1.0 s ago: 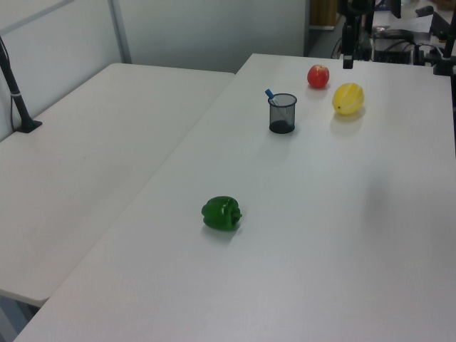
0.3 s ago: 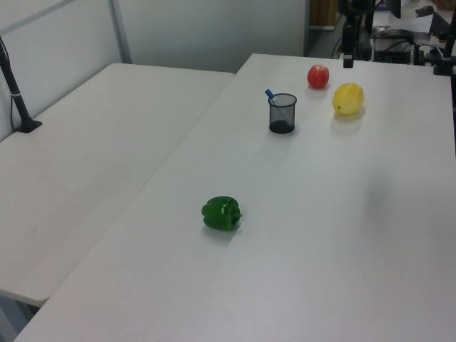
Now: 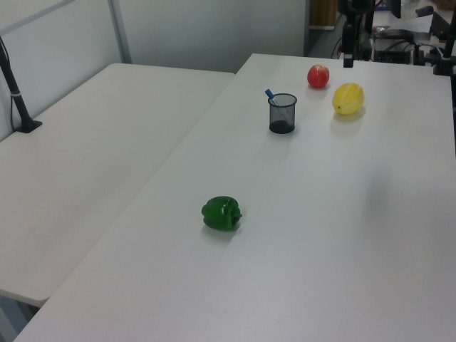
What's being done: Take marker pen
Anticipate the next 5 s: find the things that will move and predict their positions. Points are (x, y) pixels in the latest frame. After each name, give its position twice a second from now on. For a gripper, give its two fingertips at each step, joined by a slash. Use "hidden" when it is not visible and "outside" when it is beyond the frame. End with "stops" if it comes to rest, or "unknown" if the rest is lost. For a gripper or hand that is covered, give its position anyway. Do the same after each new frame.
gripper: (354, 51)/(348, 66) (354, 51)/(348, 66) (352, 49)/(347, 64) (330, 53)/(323, 67) (306, 63)/(297, 78) (291, 70)/(280, 84) (279, 75)/(267, 89) (274, 81)/(263, 94) (269, 90)/(263, 96) stops

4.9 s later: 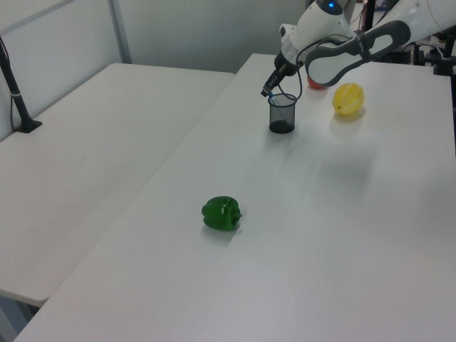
blue and white marker pen: (279, 109) (276, 100) (274, 79) (273, 73) (278, 74) (299, 92) (321, 114) (331, 131) (329, 150) (323, 165) (321, 169)
gripper: (267, 91)/(264, 94) (263, 82)/(261, 85) (262, 57)/(259, 59) (261, 43)/(258, 45) (263, 54)/(260, 56) (280, 79)/(278, 81) (300, 107)/(298, 110) (307, 123)/(305, 126) (305, 145)/(304, 149) (300, 155)/(298, 160) (302, 145)/(296, 162)

